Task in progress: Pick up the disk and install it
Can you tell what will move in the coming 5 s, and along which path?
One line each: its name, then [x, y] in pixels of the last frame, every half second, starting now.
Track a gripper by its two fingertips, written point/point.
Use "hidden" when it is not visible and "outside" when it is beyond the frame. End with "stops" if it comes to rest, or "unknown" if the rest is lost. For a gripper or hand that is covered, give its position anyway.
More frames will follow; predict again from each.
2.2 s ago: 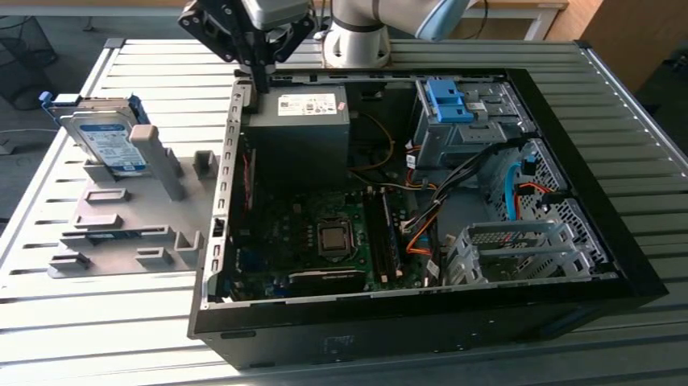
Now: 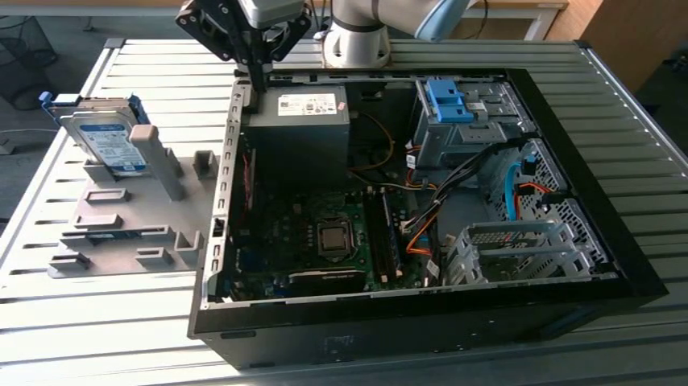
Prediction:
gripper: [268, 92]/[268, 92] [268, 92]/[267, 92] [267, 91]/[267, 91] [266, 91]/[266, 91] [261, 89]/[261, 89] [255, 87]/[254, 87] [253, 87]/[252, 87] [252, 87]/[252, 87] stops

